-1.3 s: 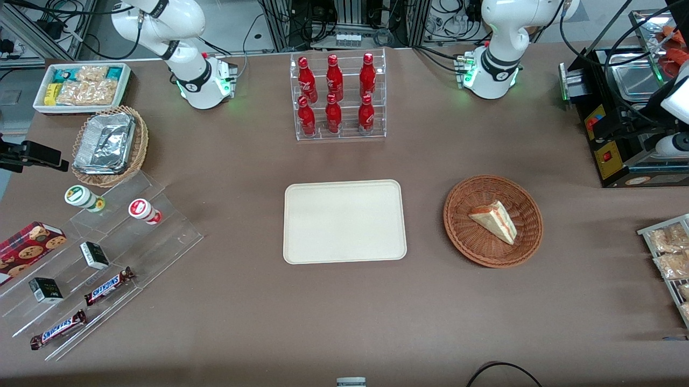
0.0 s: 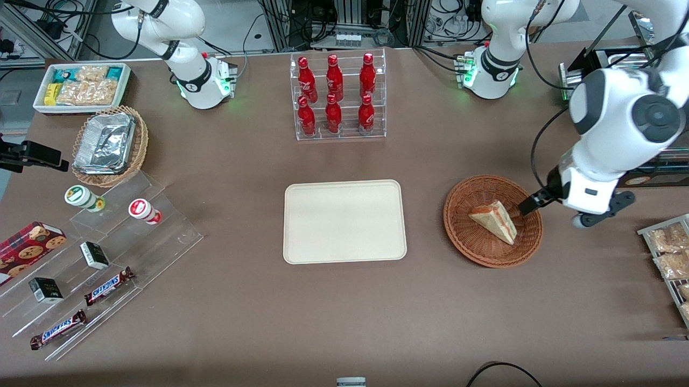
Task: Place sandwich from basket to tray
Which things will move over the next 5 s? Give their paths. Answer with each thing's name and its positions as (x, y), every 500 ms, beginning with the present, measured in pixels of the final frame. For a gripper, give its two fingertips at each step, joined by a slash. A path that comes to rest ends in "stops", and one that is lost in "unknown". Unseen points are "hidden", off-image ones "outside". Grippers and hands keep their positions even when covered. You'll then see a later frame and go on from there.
triangular sandwich: (494, 221) (494, 221) (494, 221) (498, 222) (501, 223) (470, 224) (413, 225) (357, 226) (348, 219) stops
gripper: (523, 212)/(552, 196) (497, 217)/(519, 198) (488, 223)/(507, 204) (485, 223)/(499, 209) (506, 216)/(513, 210) (437, 204)/(442, 202) (369, 203)/(375, 202) (353, 212)/(358, 212) (345, 206)/(350, 206) (337, 210)/(352, 210) (352, 209)/(386, 204)

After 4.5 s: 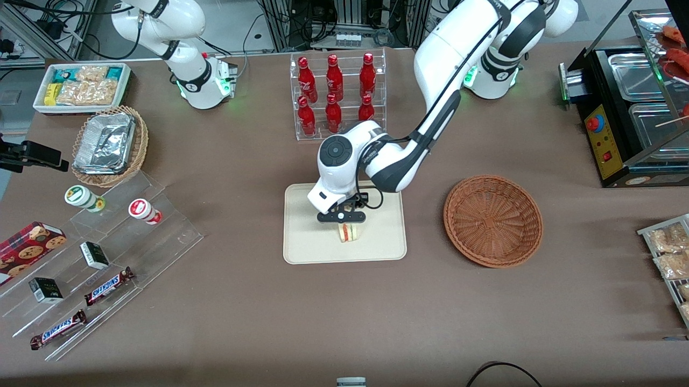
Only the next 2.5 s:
gripper: (337, 210)/(353, 210) (354, 209)/(389, 204) (458, 208)/(497, 199) (523, 179)/(568, 176) (580, 166)/(627, 166) (592, 159)/(639, 158)

